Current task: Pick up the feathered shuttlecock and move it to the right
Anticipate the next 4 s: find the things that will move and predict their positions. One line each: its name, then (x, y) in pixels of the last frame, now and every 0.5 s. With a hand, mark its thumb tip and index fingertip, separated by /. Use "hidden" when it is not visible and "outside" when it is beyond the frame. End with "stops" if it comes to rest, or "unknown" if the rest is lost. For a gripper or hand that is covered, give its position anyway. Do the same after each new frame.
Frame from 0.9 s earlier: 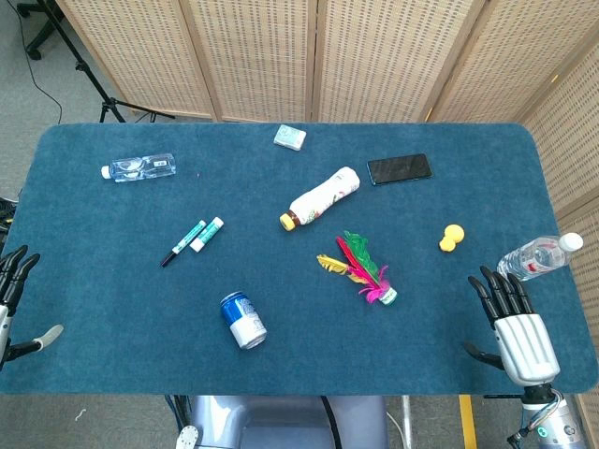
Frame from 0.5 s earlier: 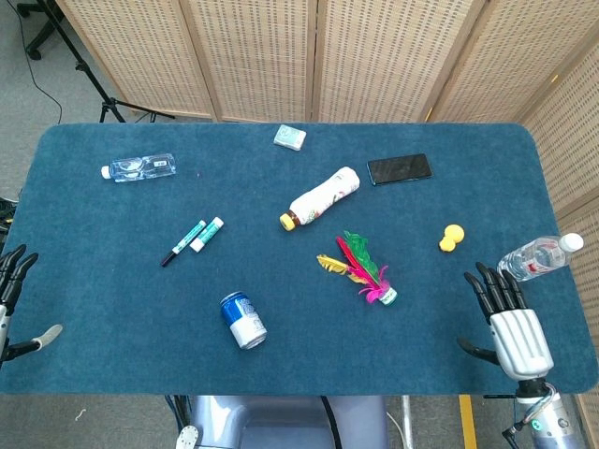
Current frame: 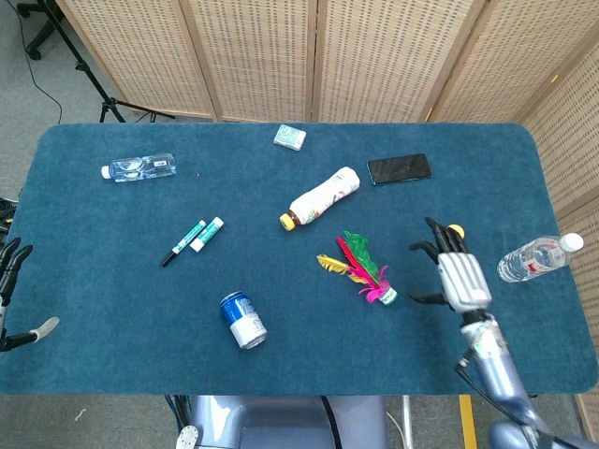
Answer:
colorful feathered shuttlecock: (361, 269) (361, 269) (361, 269) (361, 269) (361, 266) (347, 240) (365, 248) (375, 253) (388, 268)
left robot hand: (57, 319)/(31, 247) (58, 310)/(31, 238) (59, 307)/(32, 236) (62, 307)/(36, 236) (63, 307)/(38, 236) (65, 309)/(42, 238) (67, 309)/(45, 238) (68, 311)/(48, 239) (69, 312)/(49, 241)
right robot hand: (410, 295)/(411, 248) (358, 259)/(359, 228) (354, 252)/(353, 229) (354, 252)/(357, 232) (358, 252)/(360, 232) (354, 241)/(355, 224) (373, 249)/(377, 232) (385, 252)/(391, 238) (386, 278)/(392, 222)

